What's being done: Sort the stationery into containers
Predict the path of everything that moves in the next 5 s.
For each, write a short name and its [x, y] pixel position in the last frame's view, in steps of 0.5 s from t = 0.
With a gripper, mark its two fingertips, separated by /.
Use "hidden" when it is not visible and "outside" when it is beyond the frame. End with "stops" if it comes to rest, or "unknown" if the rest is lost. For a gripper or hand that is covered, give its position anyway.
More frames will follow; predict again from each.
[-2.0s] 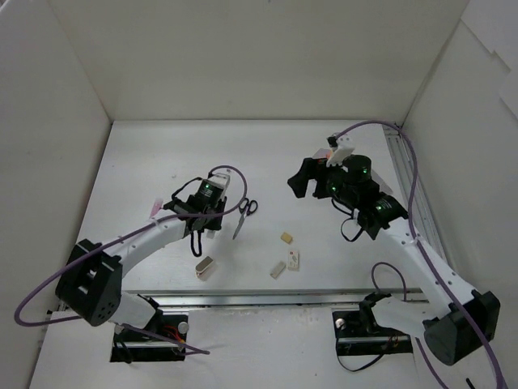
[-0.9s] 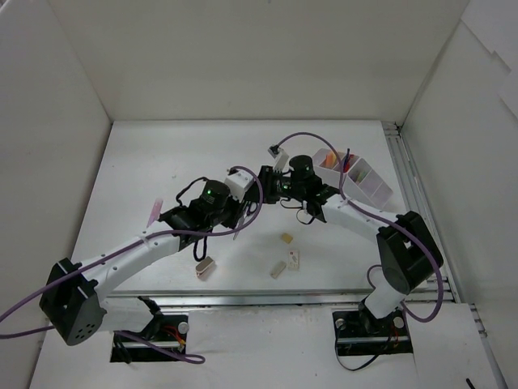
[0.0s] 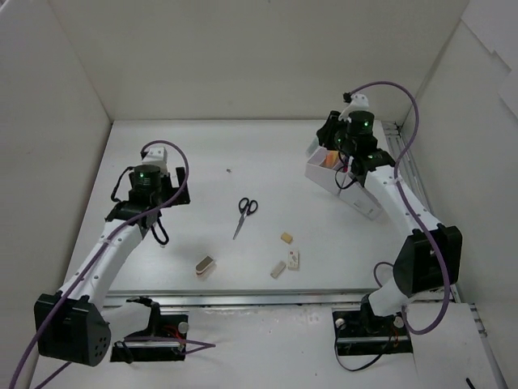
pink highlighter: hidden [155, 214] [155, 214] [155, 214] [164, 208] [196, 181] [223, 178] [228, 178] [226, 176] hidden hidden
robot's left gripper: [157, 193]/[186, 191] [133, 219]/[158, 207] [140, 226]/[164, 215] [144, 221]/[162, 214] [159, 212]/[163, 211] [197, 183]/[200, 182] [226, 185]/[228, 183] [229, 178]/[231, 176] [228, 180]/[231, 176] [195, 184]/[214, 171] [149, 200]/[176, 186]
robot's right gripper: [317, 133]/[320, 133] [328, 141]/[332, 140] [320, 152]/[340, 149] [320, 144]/[345, 141] [310, 167]/[333, 164] [275, 189]/[295, 180] [232, 206]/[251, 189] [228, 199]/[240, 188] [228, 189]/[231, 187] [265, 173]/[268, 169] [332, 153]/[333, 149]

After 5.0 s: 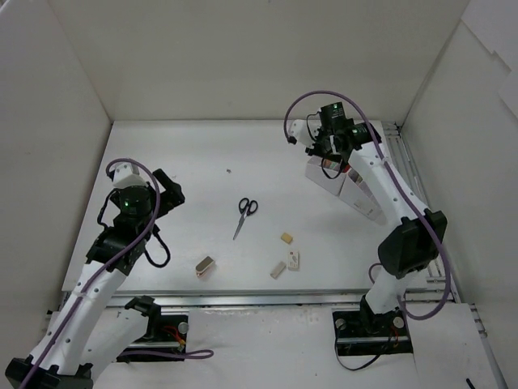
black-handled scissors: [244, 215] [244, 215] [244, 215] [244, 215] [244, 215] [244, 215] [253, 207] [270, 192] [287, 177] hidden hidden
robot's left gripper: [150, 199]/[177, 185] [146, 204]/[174, 192] [150, 204]/[178, 193] [155, 205]/[183, 197] [160, 209]/[188, 203] [175, 221]/[201, 215] [170, 224]/[197, 217] [169, 225]/[197, 218] [172, 226]/[199, 220] [179, 228]/[206, 223] [180, 239]/[207, 234]
robot's right gripper: [329, 153]/[331, 149] [340, 160]/[340, 156] [334, 163]/[334, 154] [322, 159]/[328, 132] [291, 189]/[316, 173] [255, 204]/[278, 199] [257, 203]/[265, 202] [259, 201]/[259, 201] [298, 165]/[298, 165] [409, 158]/[409, 158] [404, 165]/[404, 165]

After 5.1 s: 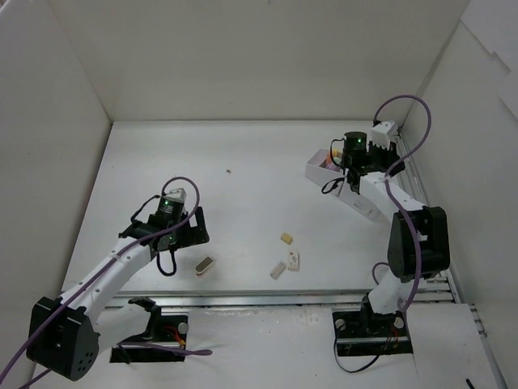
small white box: [293, 259] [293, 259] [293, 259] [293, 259] hidden hidden hidden hidden [379, 200] stops
robot's left gripper: [180, 242]/[207, 236] [182, 244]/[209, 239] [193, 233]/[219, 230] [188, 231]/[215, 228] [184, 234]/[211, 230] [187, 229]/[213, 228] [185, 226]/[212, 224] [184, 227]/[210, 224] [185, 230]/[210, 227] [184, 253]/[210, 247] [187, 274]/[211, 271]
robot's right gripper: [401, 165]/[402, 165] [375, 164]/[396, 172] [286, 214]/[312, 209] [283, 255]/[303, 253] [300, 253]/[306, 253] [361, 198]/[367, 200] [394, 186]/[399, 189] [383, 187]/[392, 192] [365, 174]/[393, 182] [287, 209]/[310, 192] [289, 210]/[313, 195]

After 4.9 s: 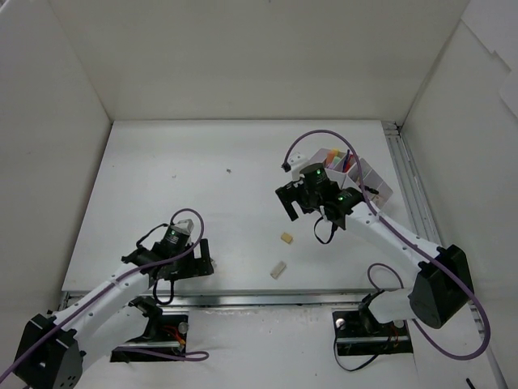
mini stapler: [205, 266] [221, 254] [237, 242] [251, 238] [262, 239] hidden hidden hidden [378, 199] stops
robot's left gripper: [186, 273]/[211, 270] [200, 271]/[210, 272] [215, 246]/[221, 247] [254, 240]/[257, 245] [256, 241]/[259, 246] [247, 228]/[259, 249] [208, 203]/[234, 216] [209, 207]/[235, 216] [224, 211]/[246, 223] [245, 212]/[266, 227] [276, 219]/[294, 237]
robot's right gripper: [288, 208]/[312, 193] [291, 209]/[316, 195] [284, 221]/[304, 204] [273, 249]/[273, 222] [261, 248]/[259, 236] [260, 235]/[260, 229] [344, 182]/[350, 182] [399, 184]/[405, 187] [384, 190]/[389, 193] [376, 180]/[396, 194] [397, 172]/[422, 192]

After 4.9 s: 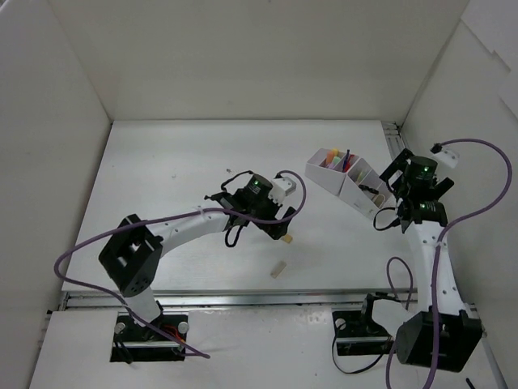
yellow eraser: [287, 237] hidden hidden hidden hidden hidden hidden [273, 213] [272, 214] [270, 207] [264, 201]
robot's left gripper: [268, 216]/[286, 233] [277, 233]/[293, 251] [282, 237]/[286, 240] [280, 238]/[282, 240] [291, 226]/[296, 237] [292, 235]/[294, 238] [283, 239]/[284, 241] [272, 210]/[273, 211] [274, 212]/[274, 213] [273, 208]/[273, 209] [267, 200]/[268, 200]
robot's right gripper: [393, 171]/[418, 190] [397, 177]/[422, 197] [395, 178]/[420, 197] [381, 178]/[408, 193] [379, 179]/[406, 193] [378, 179]/[405, 193] [369, 181]/[396, 192] [303, 207]/[318, 198] [276, 216]/[282, 207] [269, 232]/[277, 210] [260, 220]/[273, 195]

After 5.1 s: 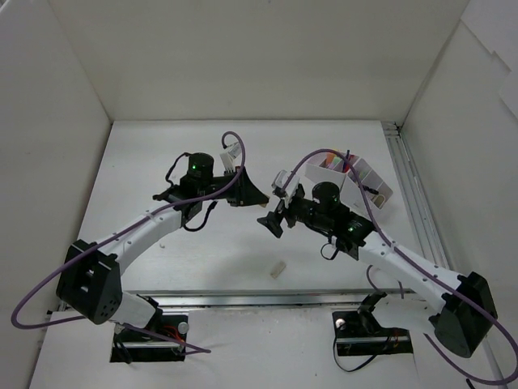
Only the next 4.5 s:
yellow eraser: [264, 201] hidden hidden hidden hidden hidden hidden hidden [319, 161] [319, 161]
robot's left gripper: [267, 200]/[268, 200] [267, 201]/[268, 201] [266, 200]/[267, 200] [256, 195]/[269, 196] [223, 185]/[240, 185] [212, 202]/[233, 207] [215, 207]/[237, 215] [240, 222]/[259, 239] [263, 250]/[283, 269] [273, 265]/[279, 270]
robot's right gripper: [258, 220]/[271, 195] [257, 206]/[262, 197] [257, 204]/[260, 198] [259, 201]/[263, 195] [298, 166]/[303, 162] [308, 152]/[313, 148] [312, 159]/[320, 153] [305, 159]/[323, 147] [341, 150]/[370, 156] [357, 171]/[386, 181]

